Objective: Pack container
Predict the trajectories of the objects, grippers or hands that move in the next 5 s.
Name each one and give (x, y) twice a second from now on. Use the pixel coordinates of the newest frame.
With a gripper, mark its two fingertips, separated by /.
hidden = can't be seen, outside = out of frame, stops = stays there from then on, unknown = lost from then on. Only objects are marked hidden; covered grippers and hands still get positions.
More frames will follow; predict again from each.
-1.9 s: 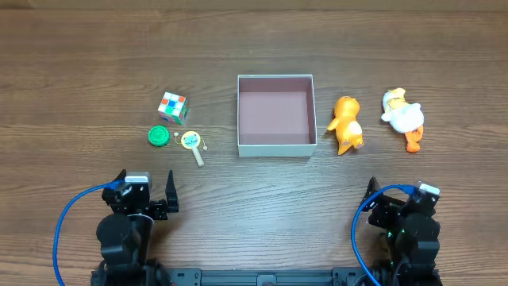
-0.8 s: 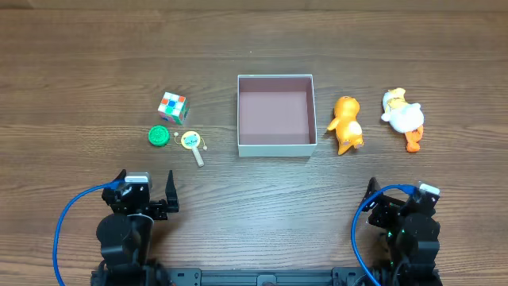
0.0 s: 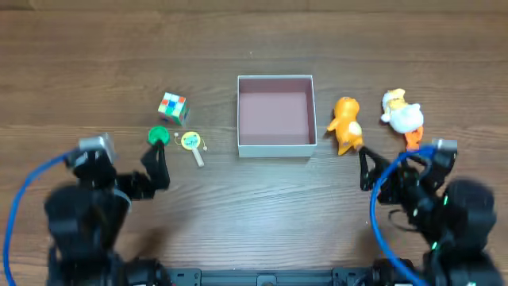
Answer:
orange animal toy: (346, 125) (346, 125) (347, 126) (345, 80) (282, 106) (257, 116) stops
white plush duck: (404, 118) (404, 118) (404, 118) (404, 118) (404, 118) (404, 118) (404, 118) (400, 118) (311, 95) (288, 110) (289, 110)
robot's left gripper: (114, 147)/(159, 141) (119, 117)/(160, 104) (121, 127)/(160, 114) stops
robot's right gripper: (362, 148)/(400, 151) (344, 108)/(380, 117) (340, 127)/(361, 134) (345, 90)/(346, 90) (256, 118)/(258, 119) (247, 104)/(275, 105) (396, 90)/(433, 107) (400, 119)/(407, 122) (315, 88)/(324, 90) (281, 110)/(305, 111) (340, 84)/(385, 95)

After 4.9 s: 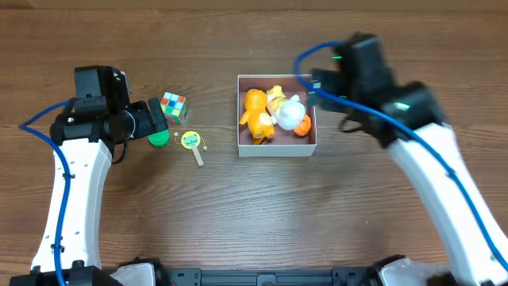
multicoloured puzzle cube: (173, 108) (173, 108) (173, 108) (173, 110) (203, 102) (265, 103) (289, 133) stops
robot's left gripper: (123, 129)/(162, 116) (128, 113)/(165, 101) (160, 82)/(194, 86) (165, 102)/(185, 103) (164, 82)/(185, 82) (284, 97)/(305, 102) (268, 122)/(304, 128) (158, 74)/(208, 74) (136, 142)/(172, 135) (143, 137)/(173, 131) (143, 139)/(172, 134)
robot's right gripper: (314, 85)/(359, 91) (364, 98)/(405, 118) (362, 98)/(404, 119) (362, 98)/(404, 119) (362, 98)/(404, 119) (362, 99)/(404, 120) (362, 100)/(404, 121) (362, 101)/(404, 122) (363, 107)/(404, 127) (363, 109)/(404, 129) (363, 112)/(405, 132)

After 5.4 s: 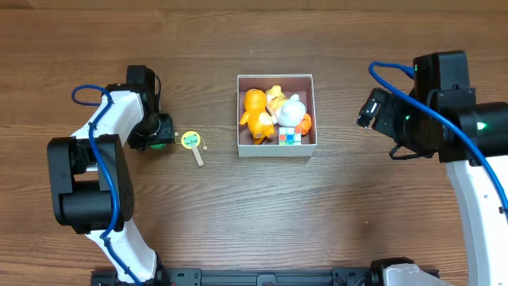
green round toy: (158, 138) hidden hidden (274, 120) stops
small yellow rattle drum: (192, 146) (192, 146) (192, 146) (192, 146) (192, 146) (193, 146) (193, 146) (191, 147) (205, 138) (243, 116) (266, 102)
robot's left gripper: (147, 145)/(169, 141) (142, 130)/(160, 127) (245, 86)/(267, 89) (254, 123)/(290, 130) (139, 101)/(189, 98) (179, 173)/(204, 162) (181, 170)/(198, 160) (182, 155)/(195, 155) (193, 161)/(195, 161) (232, 90)/(235, 90) (249, 107)/(275, 106)

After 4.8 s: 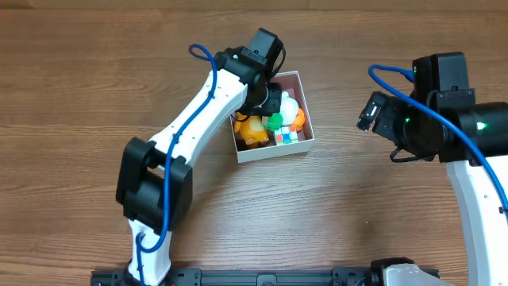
robot's left gripper: (265, 110)/(270, 110) (204, 88)/(247, 86) (64, 113)/(138, 112) (52, 126)/(127, 124) (52, 126)/(127, 124) (52, 126)/(127, 124) (52, 126)/(127, 124) (52, 126)/(127, 124) (34, 120)/(108, 108) (104, 136)/(153, 127) (127, 163)/(166, 154)
robot's right gripper: (363, 116)/(405, 136) (363, 120)/(407, 137) (417, 183)/(468, 187) (415, 184)/(466, 189) (409, 154)/(460, 155) (358, 161)/(397, 163) (352, 168)/(388, 169) stops

